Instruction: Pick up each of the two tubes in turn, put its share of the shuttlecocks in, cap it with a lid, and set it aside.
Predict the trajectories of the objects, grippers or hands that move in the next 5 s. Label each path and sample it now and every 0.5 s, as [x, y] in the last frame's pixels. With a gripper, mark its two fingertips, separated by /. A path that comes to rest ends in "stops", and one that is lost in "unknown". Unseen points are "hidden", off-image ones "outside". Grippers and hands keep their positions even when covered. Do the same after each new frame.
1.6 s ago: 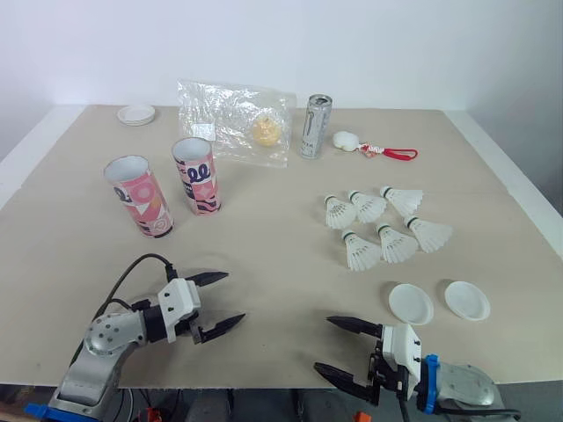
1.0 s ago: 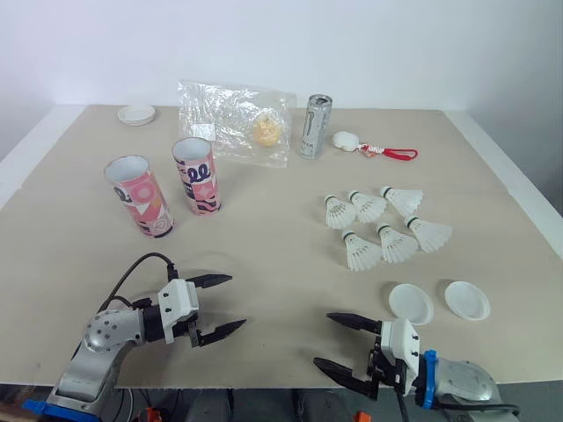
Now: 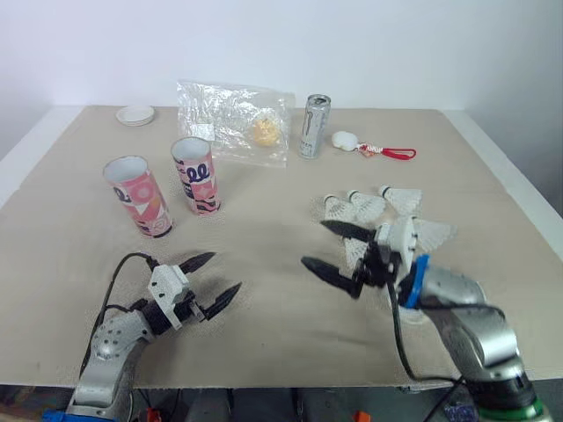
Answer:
pink patterned tube: [141, 197] [141, 197] [141, 197] [141, 197] [141, 197] [145, 194] [144, 195] [166, 202] [244, 238] [274, 245] [278, 244]
left gripper: [216, 253]/[242, 282] [182, 242]/[212, 259] [149, 230]/[183, 236] [130, 219]/[168, 219] [135, 209]/[174, 214] [143, 206]/[181, 211] [145, 205]/[179, 212] [167, 213]/[198, 225] [239, 244]/[248, 273] [263, 250]/[263, 283] [264, 250]/[263, 281]
right gripper: [320, 222]/[301, 259] [308, 214]/[294, 250] [297, 206]/[287, 240] [289, 200]/[282, 235] [289, 200]/[281, 234] [289, 200]/[282, 234] [289, 196]/[282, 232] [300, 199]/[289, 234] [346, 224]/[316, 250] [362, 238]/[326, 256] [362, 240]/[326, 252]

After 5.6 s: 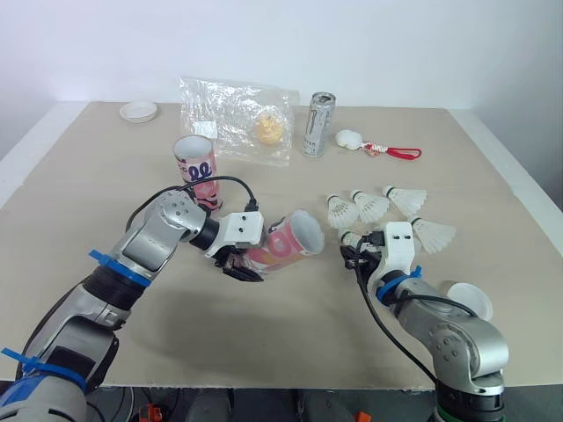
pink patterned tube: [281, 243] [281, 240] [282, 235] [284, 232] [280, 229] [272, 227] stops
white shuttlecock: [360, 249] [363, 225] [343, 217] [320, 214] [297, 220] [286, 219] [280, 219] [278, 219] [278, 219] [279, 218] hidden
white shuttlecock: [341, 212] [341, 212] [341, 212] [341, 212] [339, 211] [334, 210] [329, 209] [324, 204] [323, 198] [319, 195] [298, 208]
white shuttlecock: [398, 244] [398, 244] [398, 244] [398, 244] [396, 242] [390, 240] stops
white plastic lid: [415, 307] [415, 307] [415, 307] [415, 307] [412, 304] [406, 299] hidden hidden hidden [402, 298] [405, 299]
left gripper: [265, 250]/[264, 280] [267, 247]/[266, 277] [268, 243]/[267, 273] [268, 239]/[268, 269] [265, 238]/[265, 268] [259, 236]/[258, 266] stops
right gripper: [354, 244]/[341, 247] [355, 229]/[347, 231] [340, 224]/[333, 229] [324, 215]/[321, 230] [339, 211]/[324, 233] [349, 213]/[318, 223] [335, 202]/[303, 209] [322, 199]/[305, 203] [320, 202]/[313, 206] [320, 208]/[314, 213] [307, 208]/[301, 222]

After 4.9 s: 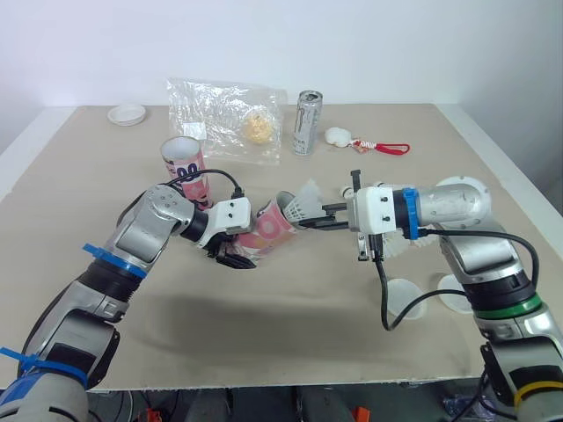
pink patterned tube: [268, 226] [270, 227] [274, 228] [279, 230] [280, 230] [281, 230] [281, 229] [288, 229] stops
white shuttlecock: [301, 206] [284, 218] [289, 219] [294, 220] [295, 220] [296, 220] [296, 220] [300, 221] hidden hidden hidden
white shuttlecock: [389, 239] [389, 239] [394, 240] [398, 242] [401, 228] [404, 212] [406, 195] [337, 193] [320, 206] [303, 219] [303, 219]
white plastic lid: [405, 299] [405, 299] [409, 301] [413, 304] [415, 304] [415, 304] [416, 303] stops
left gripper: [257, 236]/[257, 266] [258, 236]/[258, 266] [261, 237]/[261, 267] [265, 238]/[265, 268] [266, 238]/[266, 268] [267, 238]/[267, 268] stops
right gripper: [304, 219]/[298, 223] [320, 164]/[314, 215] [358, 202]/[337, 231] [395, 241]/[360, 247] [399, 235]/[371, 236] [395, 218]/[377, 220] [391, 200]/[384, 203] [331, 207]/[325, 212] [336, 180]/[331, 211] [340, 154]/[336, 210] [328, 183]/[325, 208]

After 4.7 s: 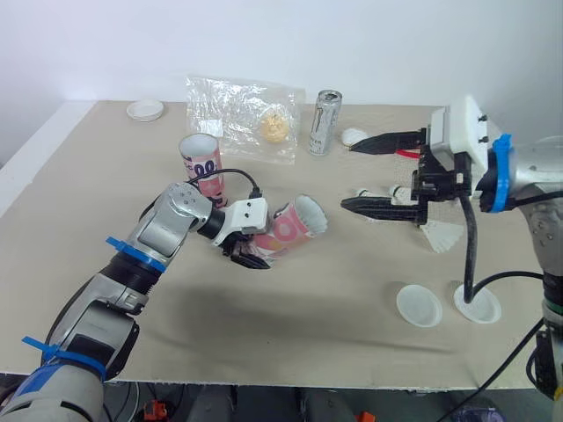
pink patterned tube: [286, 229] [288, 229] [288, 230] [285, 230] [286, 229] [290, 229] [298, 234] [303, 243] [307, 252] stops
white shuttlecock: [302, 219] [304, 220] hidden hidden hidden [300, 220] [303, 222] [307, 231] [311, 241] stops
white plastic lid: [420, 306] [420, 306] [420, 306] [416, 303] [417, 305] [419, 306] [417, 304] [417, 304] [417, 304] [415, 303] [412, 292]
left gripper: [271, 237]/[270, 267] [271, 237]/[270, 267] [272, 237]/[272, 267] [270, 237]/[270, 267] [271, 237]/[271, 267] [278, 238]/[279, 268] [302, 244]/[307, 273] [307, 252]/[313, 282] [312, 259]/[318, 291] stops
right gripper: [348, 149]/[340, 204] [315, 207]/[315, 211] [287, 229]/[288, 232] [279, 230]/[280, 234] [298, 208]/[299, 212] [334, 192]/[334, 197] [394, 223]/[393, 230] [407, 245]/[400, 265] [421, 266]/[407, 301] [414, 275]/[407, 293] [406, 272]/[404, 277]

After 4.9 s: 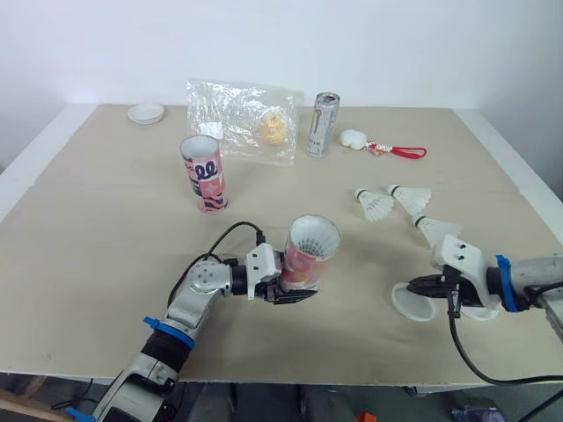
white plastic lid: [414, 302] [401, 255] [353, 232] [324, 229] [320, 231] [318, 233] [317, 232] [316, 232] stops
right gripper: [409, 282]/[406, 288] [394, 230]/[393, 236] [343, 205]/[343, 211] [310, 203]/[310, 209] [306, 208]/[306, 214] [305, 210]/[305, 217] [304, 201]/[308, 222] [305, 202]/[309, 222] [306, 214]/[307, 220] [299, 229]/[300, 235] [312, 222]/[314, 227]

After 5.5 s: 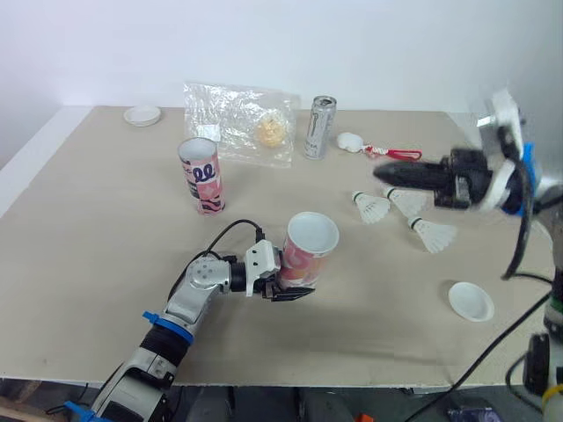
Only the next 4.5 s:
pink patterned tube: [307, 251] [303, 251] [302, 253] [302, 255] [295, 255] [291, 254] [289, 253] [298, 251] [436, 241] [545, 234]
white plastic lid: [313, 232] [308, 232] [307, 232] [307, 235] [299, 236] [294, 234] [290, 233] [301, 231] hidden hidden
left gripper: [311, 258]/[316, 289] [304, 256]/[309, 291] [289, 255]/[295, 296] [276, 258]/[282, 300] [272, 259]/[279, 301] [265, 261]/[272, 303] [257, 263]/[263, 304] [263, 266]/[268, 309] [280, 268]/[283, 314] [294, 271]/[295, 318]
right gripper: [373, 170]/[374, 174] [361, 227]/[351, 252] [324, 252]/[312, 291] [305, 258]/[293, 299] [290, 260]/[277, 299] [281, 259]/[270, 295] [277, 258]/[266, 290] [283, 257]/[272, 287] [418, 247]/[397, 265] [525, 239]/[497, 247]

